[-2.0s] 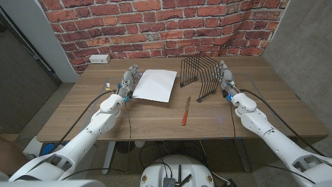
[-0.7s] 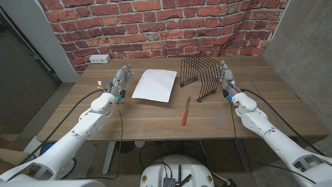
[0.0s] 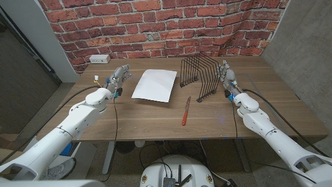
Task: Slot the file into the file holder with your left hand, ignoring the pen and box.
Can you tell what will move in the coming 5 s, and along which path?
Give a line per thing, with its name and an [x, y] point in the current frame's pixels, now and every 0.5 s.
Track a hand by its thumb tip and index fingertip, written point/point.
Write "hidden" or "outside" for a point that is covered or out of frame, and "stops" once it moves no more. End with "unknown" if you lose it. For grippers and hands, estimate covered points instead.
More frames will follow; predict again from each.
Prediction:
left robot hand: [128, 65]/[129, 70] [129, 65]/[130, 71] [128, 65]/[129, 71] [128, 65]/[128, 71] [131, 67]/[129, 74] [132, 67]/[131, 75] [132, 67]/[132, 76] [132, 68]/[133, 78] [133, 68]/[134, 79] [135, 70]/[136, 80] [138, 72]/[138, 81]

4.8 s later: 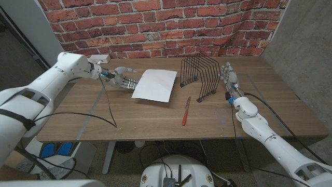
left robot hand: [136, 71]/[137, 81] [140, 73]/[140, 82] [142, 74]/[141, 82] [145, 76]/[142, 82] [145, 77]/[143, 82] [145, 78]/[143, 81] [145, 79]/[144, 81] [145, 80]/[144, 81] [145, 78]/[144, 79] [145, 77]/[144, 78] [145, 75]/[144, 76]

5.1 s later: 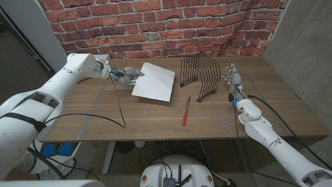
white paper sheet: [154, 83] [153, 80] [152, 75] [151, 70] [152, 65] [154, 60] [154, 56] [155, 54] [157, 53] [160, 51] [162, 49]
left robot hand: [144, 75]/[143, 76] [143, 71]/[143, 72] [144, 65]/[143, 66] [145, 60]/[144, 60] [146, 54]/[146, 55] [149, 50]/[148, 49] [152, 46]/[151, 45] [153, 43]/[152, 42] [154, 41]/[154, 39] [158, 39]/[158, 36] [162, 37]/[162, 35]

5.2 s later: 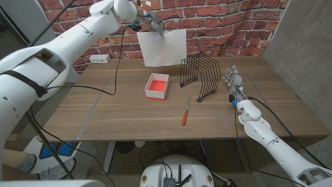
white paper sheet: [163, 48] [163, 46] [164, 42] [163, 38] [162, 35] [164, 33] [167, 31] [170, 30] [175, 30] [180, 30] [184, 31]
left robot hand: [163, 36]/[163, 34] [163, 34]/[164, 32] [163, 30]/[164, 28] [161, 24]/[163, 24] [159, 22]/[161, 21] [159, 20]/[161, 20] [161, 18]/[162, 18] [163, 17]/[165, 16] [169, 17]/[170, 17] [174, 18]/[175, 17] [178, 20]/[179, 19]

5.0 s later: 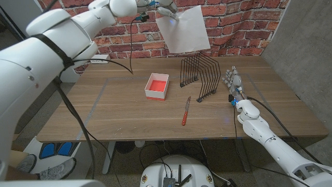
white paper sheet: [184, 31] [185, 31] [184, 29] [185, 28] [186, 28] [187, 28] [188, 27] [188, 27] [189, 29] [190, 32] [191, 32]
left robot hand: [178, 20]/[179, 19] [179, 19]/[180, 18] [179, 17]/[179, 16] [179, 15]/[179, 14] [180, 15]/[181, 14] [181, 15]/[182, 14] [182, 15]/[182, 14] [182, 15]/[183, 14] [184, 17]/[184, 16] [185, 19]/[186, 18] [186, 20]/[187, 19]

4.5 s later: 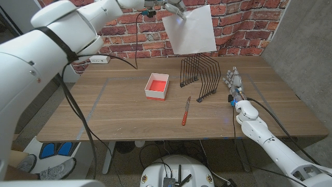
white paper sheet: [190, 32] [191, 32] [192, 33] [193, 34] [194, 35] [196, 36] [197, 38] [198, 39] [199, 41] [200, 42] [203, 45]
left robot hand: [185, 19]/[186, 18] [186, 20]/[187, 19] [187, 21]/[188, 19] [188, 22]/[189, 20] [189, 24]/[190, 22] [190, 25]/[191, 24] [192, 27]/[193, 25] [193, 27]/[194, 25] [195, 28]/[196, 26] [198, 28]/[199, 26] [200, 30]/[202, 28]

